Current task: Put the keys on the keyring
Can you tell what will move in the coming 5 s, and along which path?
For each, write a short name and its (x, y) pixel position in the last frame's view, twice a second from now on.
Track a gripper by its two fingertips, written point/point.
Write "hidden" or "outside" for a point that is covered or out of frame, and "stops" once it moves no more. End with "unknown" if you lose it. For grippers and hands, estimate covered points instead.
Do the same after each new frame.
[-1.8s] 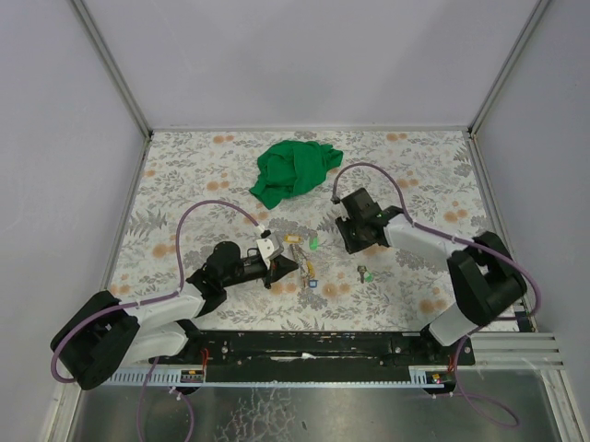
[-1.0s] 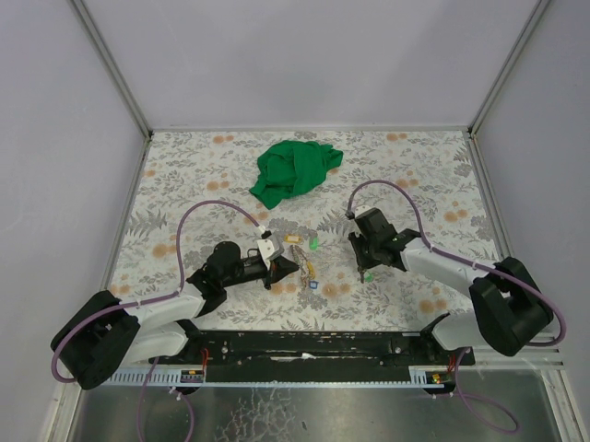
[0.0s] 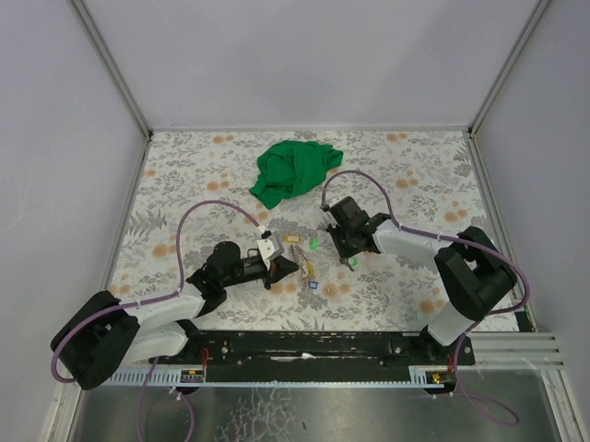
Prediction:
key with green tag: (351, 263) (350, 264) hidden hidden hidden hidden (341, 262) (331, 261) (320, 267) (314, 275) (311, 279)
robot's right gripper: (341, 253)/(342, 253) (342, 256)/(346, 254) (339, 252)/(344, 250) (340, 255)/(343, 254) (341, 255)/(344, 254) (342, 255)/(344, 255) (342, 255)/(342, 255) (329, 250)/(329, 250) (321, 263)/(321, 263) (317, 270)/(317, 270) (313, 277)/(313, 277)

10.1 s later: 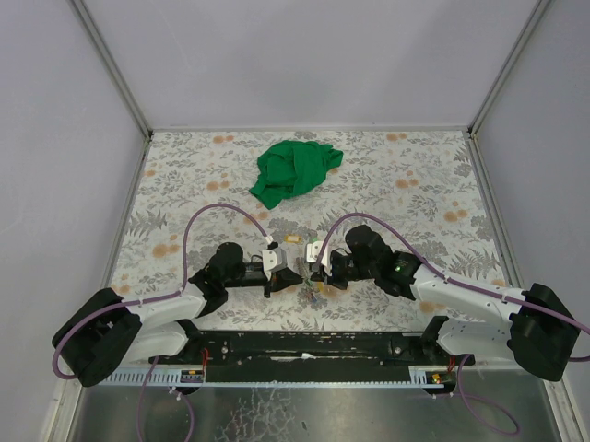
robot's left gripper: (304, 280)/(304, 280) (304, 280)/(304, 280) (304, 281)/(304, 281) (305, 279)/(305, 279) (305, 278)/(305, 278) (304, 275)/(304, 275) (304, 273)/(304, 273) (304, 271)/(304, 271) (301, 264)/(301, 264) (294, 258)/(297, 264) (300, 263)/(303, 271)

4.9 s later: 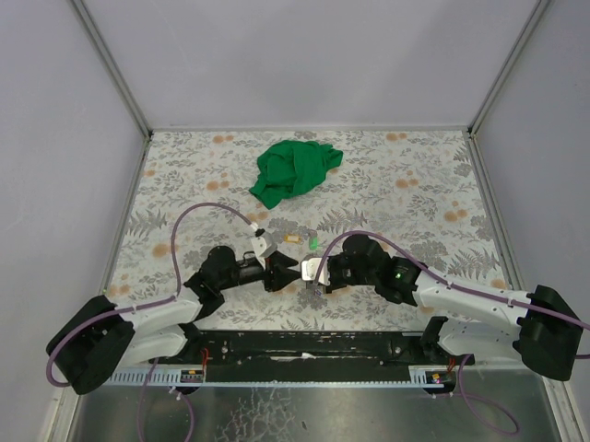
robot's left gripper: (299, 263)/(303, 271) (304, 266)/(306, 273) (306, 274)/(307, 275) (304, 269)/(304, 269) (300, 260)/(300, 260) (292, 253)/(296, 256) (288, 255)/(295, 264) (301, 269)/(305, 281) (308, 277)/(310, 283) (311, 280)/(311, 280) (308, 272)/(308, 272)

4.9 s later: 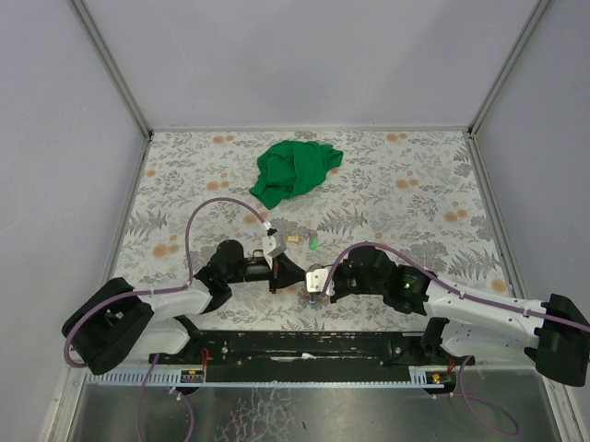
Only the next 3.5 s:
robot's left gripper: (309, 273)/(309, 273) (305, 269)/(305, 269) (294, 255)/(299, 262) (264, 242)/(277, 247) (239, 238)/(263, 238) (204, 230)/(227, 222) (185, 226)/(210, 219) (183, 227)/(208, 217)
robot's right gripper: (314, 278)/(314, 278) (310, 277)/(310, 277) (314, 283)/(314, 283) (311, 291)/(311, 290) (308, 276)/(316, 260) (363, 241)/(396, 229) (387, 239)/(421, 234) (383, 242)/(418, 236)

